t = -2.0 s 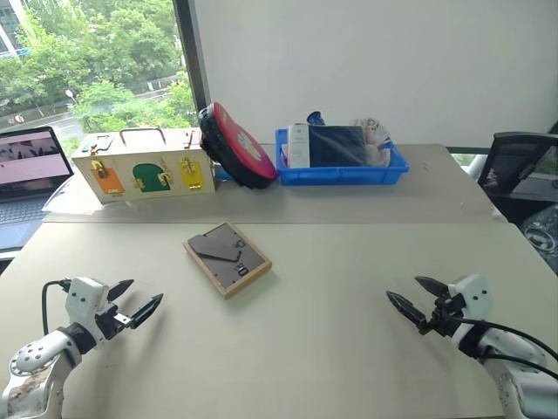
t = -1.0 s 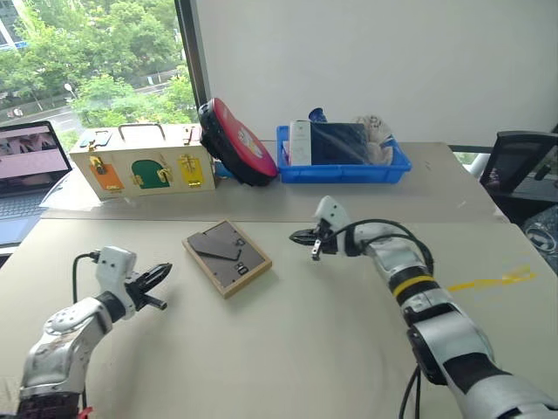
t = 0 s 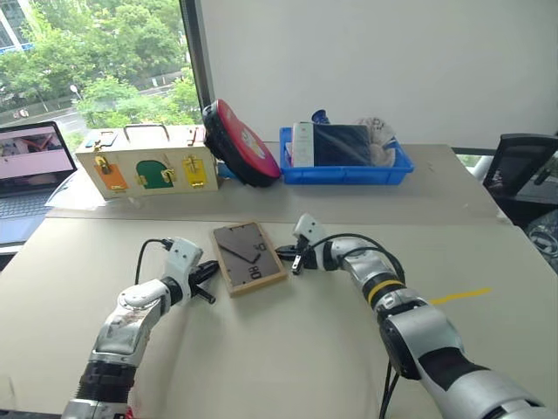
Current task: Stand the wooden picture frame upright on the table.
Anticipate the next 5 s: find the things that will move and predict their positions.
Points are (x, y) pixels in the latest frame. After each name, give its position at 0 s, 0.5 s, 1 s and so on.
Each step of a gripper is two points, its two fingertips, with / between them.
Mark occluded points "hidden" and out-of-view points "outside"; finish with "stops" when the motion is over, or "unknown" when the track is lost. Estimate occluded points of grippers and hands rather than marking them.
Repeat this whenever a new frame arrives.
wooden picture frame: (248, 258) (287, 282) (287, 305) (282, 306) (282, 305) (282, 304) (282, 303) (282, 303) (284, 303) (287, 302) (281, 297)
left gripper: (217, 262)/(219, 264) (255, 276)/(255, 279) (248, 306)/(250, 307) (243, 313)/(245, 315) (235, 314)/(236, 316) (223, 315)/(225, 317) (212, 317)/(214, 319) (208, 313)/(212, 320) (228, 306)/(236, 308) (259, 311)/(265, 308) (280, 310)/(289, 305)
right gripper: (276, 250)/(274, 252) (317, 285)/(316, 288) (359, 298)/(357, 299) (321, 276)/(320, 278) (330, 277)/(328, 279) (345, 281)/(343, 283) (352, 294)/(350, 296) (335, 306)/(333, 309) (332, 304)/(331, 307) (328, 302)/(327, 305) (315, 303)/(315, 306)

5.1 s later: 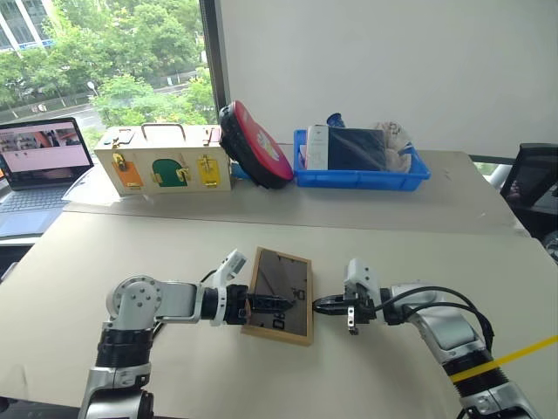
wooden picture frame: (280, 296) (281, 293) (282, 298) (289, 302) (290, 297) (285, 287) (282, 278) (276, 257) (284, 261) (292, 251) (303, 220)
left gripper: (284, 310)/(294, 305) (276, 310)/(283, 312) (278, 314)/(285, 318) (285, 319)/(292, 325) (285, 315)/(292, 319) (278, 304)/(286, 306) (275, 296)/(282, 292) (270, 277)/(276, 270) (278, 282)/(285, 276) (270, 281)/(278, 281) (242, 265)/(253, 282)
right gripper: (313, 304)/(312, 306) (329, 291)/(327, 292) (321, 271)/(318, 281) (306, 260)/(299, 281) (304, 264)/(299, 293) (325, 252)/(324, 283) (360, 209)/(347, 246) (336, 224)/(331, 253) (315, 233)/(314, 250) (308, 235)/(309, 245) (317, 228)/(312, 239)

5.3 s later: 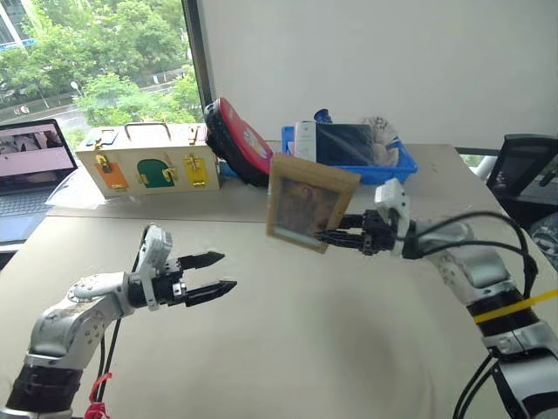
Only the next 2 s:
wooden picture frame: (310, 202) (304, 217) (304, 223) (306, 225) (310, 226)
right gripper: (322, 223)/(314, 236) (316, 235)/(309, 242) (315, 243)/(308, 249) (322, 256)/(312, 271) (344, 265)/(333, 285)

